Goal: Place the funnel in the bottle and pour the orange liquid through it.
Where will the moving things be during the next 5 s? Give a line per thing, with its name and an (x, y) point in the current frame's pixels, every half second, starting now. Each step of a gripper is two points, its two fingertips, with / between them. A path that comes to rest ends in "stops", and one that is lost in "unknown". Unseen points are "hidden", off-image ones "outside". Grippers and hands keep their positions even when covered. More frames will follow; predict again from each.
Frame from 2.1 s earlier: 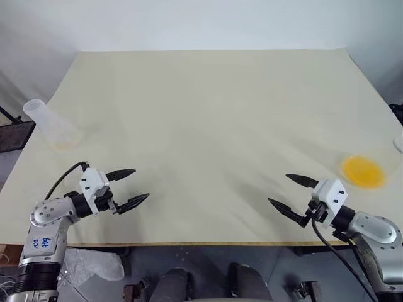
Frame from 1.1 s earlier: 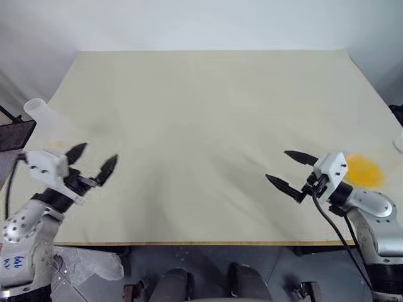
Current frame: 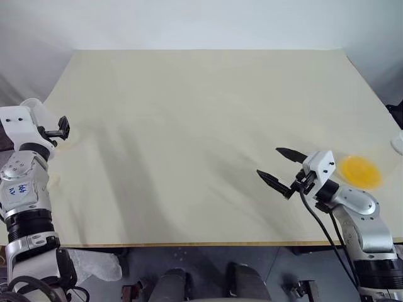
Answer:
frosted plastic conical flask: (54, 125) (54, 125) (55, 124) (69, 115) (127, 106) (191, 116) (208, 125) (225, 141) (244, 155) (263, 164) (266, 170)
clear plastic funnel: (40, 191) (40, 191) (40, 191) hidden hidden (40, 191) (41, 189) (43, 186) (45, 184) stops
large clear plastic bottle: (374, 160) (374, 160) (374, 160) (374, 160) (374, 160) (375, 161) (378, 162) (380, 164) (383, 166) stops
left gripper: (19, 118)/(65, 116) (18, 115)/(59, 114) (24, 110)/(54, 109) (44, 100)/(67, 99) (109, 91)/(131, 96) (184, 100)/(199, 112) (200, 106)/(215, 121) (221, 121)/(231, 139) (244, 135)/(250, 156) (269, 145)/(271, 167) (279, 153)/(277, 174)
right gripper: (275, 148)/(256, 170) (279, 147)/(259, 168) (280, 145)/(259, 166) (281, 145)/(260, 166) (291, 146)/(268, 166) (306, 150)/(280, 171) (313, 153)/(286, 174) (313, 150)/(289, 175) (316, 149)/(293, 177) (325, 154)/(301, 184) (328, 162)/(303, 191)

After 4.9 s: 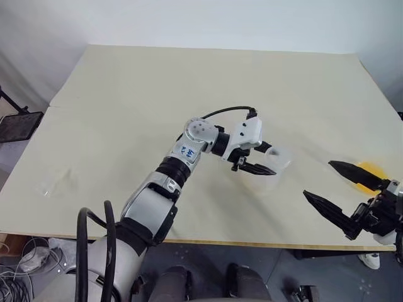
frosted plastic conical flask: (266, 170) (266, 169) (266, 165) (265, 164) (265, 163) (265, 163) (263, 162) (261, 162) (260, 163) stops
clear plastic funnel: (45, 184) (45, 184) (45, 184) (45, 184) (45, 184) (45, 184) (43, 187) (42, 188) (40, 190) stops
large clear plastic bottle: (384, 166) (384, 166) (384, 166) (384, 166) (384, 166) (383, 166) (380, 164) (379, 163) (377, 163) (372, 162) (372, 162)
left gripper: (278, 153)/(276, 174) (281, 153)/(280, 177) (281, 147)/(280, 177) (275, 144)/(279, 173) (270, 138)/(278, 167) (252, 117)/(255, 144) (228, 70)/(236, 103) (144, 64)/(162, 94) (62, 126)/(91, 139) (35, 166)/(67, 171) (16, 191)/(49, 189)
right gripper: (328, 162)/(303, 191) (329, 163)/(302, 192) (331, 162)/(303, 190) (332, 160)/(304, 189) (332, 158)/(304, 187) (339, 160)/(311, 189) (341, 171)/(317, 196) (332, 168)/(310, 193) (325, 162)/(303, 184) (317, 165)/(298, 186) (311, 166)/(293, 187)

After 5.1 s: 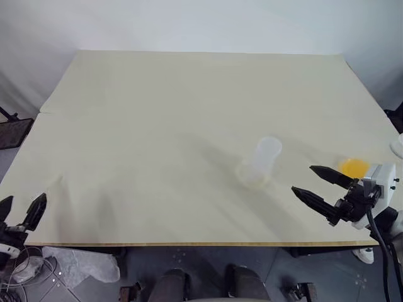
frosted plastic conical flask: (258, 163) (258, 163) (258, 163) (258, 163) (258, 163) (258, 163) (259, 163) (261, 163) (264, 163) stops
clear plastic funnel: (38, 191) (39, 183) (38, 180) (39, 180) (44, 178) (51, 171) (131, 133) (206, 105) (253, 115) (274, 126) (278, 129)
large clear plastic bottle: (372, 162) (372, 162) (372, 162) (372, 162) (372, 162) (372, 162) (375, 163) (377, 164) (381, 165) stops
left gripper: (13, 196)/(45, 193) (30, 186)/(60, 185) (23, 193)/(53, 190) (23, 185)/(52, 180) (43, 180)/(69, 176) (57, 169)/(62, 169) (135, 132)/(139, 135) (208, 105)/(210, 109) (253, 114)/(253, 119) (275, 129)/(274, 133) (280, 131)/(279, 135)
right gripper: (309, 167)/(292, 187) (311, 172)/(293, 192) (310, 172)/(293, 195) (302, 175)/(291, 207) (298, 175)/(290, 210) (298, 172)/(290, 208) (293, 172)/(285, 209) (290, 173)/(281, 210) (296, 172)/(283, 208) (318, 165)/(296, 197) (340, 162)/(312, 187)

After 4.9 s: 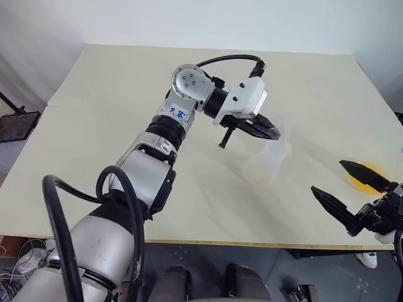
clear plastic funnel: (278, 132) (281, 116) (280, 125) (281, 133) (283, 140) (283, 141) (283, 141) (280, 140) (276, 140) stops
large clear plastic bottle: (383, 166) (383, 166) (383, 166) (383, 166) (383, 166) (383, 166) (383, 166) (380, 164) (376, 161) stops
left gripper: (280, 134)/(278, 138) (281, 118)/(281, 123) (280, 121)/(276, 131) (280, 113)/(272, 136) (280, 106)/(267, 142) (246, 112)/(239, 148) (202, 147)/(201, 177) (203, 146)/(203, 177) (201, 145)/(203, 176) stops
right gripper: (339, 162)/(311, 187) (346, 165)/(315, 189) (345, 167)/(314, 192) (346, 164)/(315, 189) (348, 162)/(315, 186) (364, 166)/(327, 181) (387, 175)/(343, 176) (395, 178)/(362, 178) (402, 170)/(385, 171) (402, 164)/(378, 164) (402, 151)/(385, 150)

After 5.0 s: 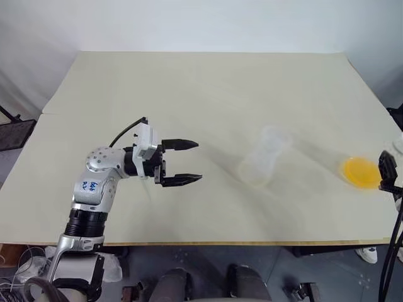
large clear plastic bottle: (376, 161) (376, 161) (376, 161) (378, 160) (376, 149) (363, 135) (343, 128) (354, 116) (347, 109) (338, 109) (334, 110)
left gripper: (199, 145)/(203, 176) (197, 148)/(201, 180) (196, 148)/(201, 180) (195, 147)/(201, 179) (199, 144)/(204, 175) (205, 139)/(209, 170) (211, 135)/(213, 166) (215, 137)/(216, 167) (215, 137)/(215, 168) (215, 137)/(217, 168) (212, 146)/(213, 176)
right gripper: (402, 151)/(385, 150) (402, 147)/(389, 146) (402, 138)/(394, 138) (402, 129)/(391, 132) (402, 115)/(387, 121) (384, 96)/(355, 108) (338, 91)/(307, 113) (331, 89)/(312, 116) (310, 91)/(303, 125) (298, 101)/(297, 134) (294, 104)/(295, 137)

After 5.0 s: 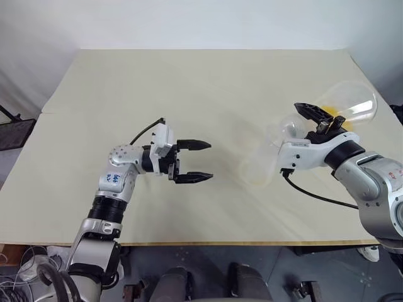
large clear plastic bottle: (334, 110) (337, 104) (336, 103) (339, 98) (337, 99) (336, 97) (334, 94) (335, 91) (334, 87) (332, 86) (330, 86)
right gripper: (294, 104)/(295, 137) (295, 99)/(297, 132) (292, 101)/(296, 134) (292, 101)/(298, 133) (290, 103)/(297, 135) (289, 102)/(296, 134) (287, 101)/(295, 133) (286, 100)/(295, 131) (286, 97)/(294, 129) stops

